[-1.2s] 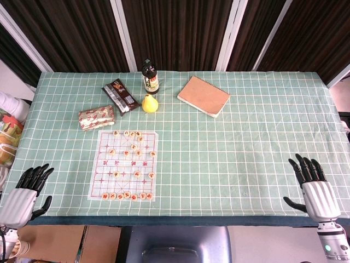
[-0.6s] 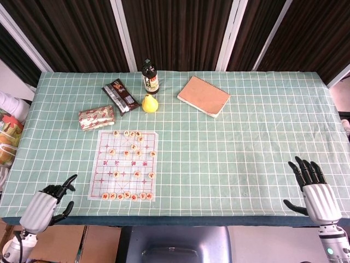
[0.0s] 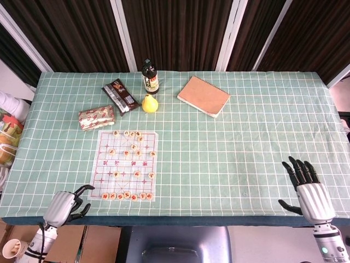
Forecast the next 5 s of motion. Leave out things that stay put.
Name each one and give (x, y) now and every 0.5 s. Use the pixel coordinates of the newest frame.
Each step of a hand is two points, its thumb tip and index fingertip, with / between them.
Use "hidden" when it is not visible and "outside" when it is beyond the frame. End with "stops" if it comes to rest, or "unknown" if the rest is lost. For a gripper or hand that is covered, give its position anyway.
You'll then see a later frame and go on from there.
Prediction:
round wooden xiangqi piece: (106, 196) (106, 196) (106, 196) (106, 196) (105, 196) (103, 193) (109, 185) (118, 179) (123, 179) stops
left hand: (89, 205)/(94, 188) (100, 204)/(104, 188) (106, 203)/(109, 188) (106, 202)/(109, 189) (105, 201)/(107, 191) (103, 197)/(105, 188) (110, 191)/(111, 181) (119, 184)/(120, 174) (123, 184)/(124, 174) stops
right hand: (279, 201)/(283, 163) (280, 201)/(284, 163) (281, 202)/(285, 164) (279, 203)/(283, 165) (278, 205)/(279, 167) (277, 206)/(278, 168) (277, 206)/(278, 167) stops

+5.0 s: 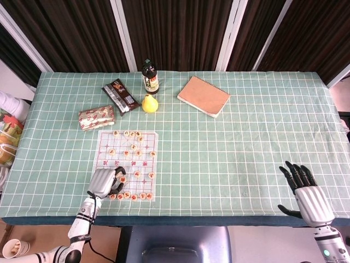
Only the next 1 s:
left hand: (122, 184)/(125, 174) (121, 182)/(125, 170) (48, 193)/(36, 162)
right hand: (279, 206)/(281, 168) (280, 206)/(283, 167) (294, 201)/(304, 162)

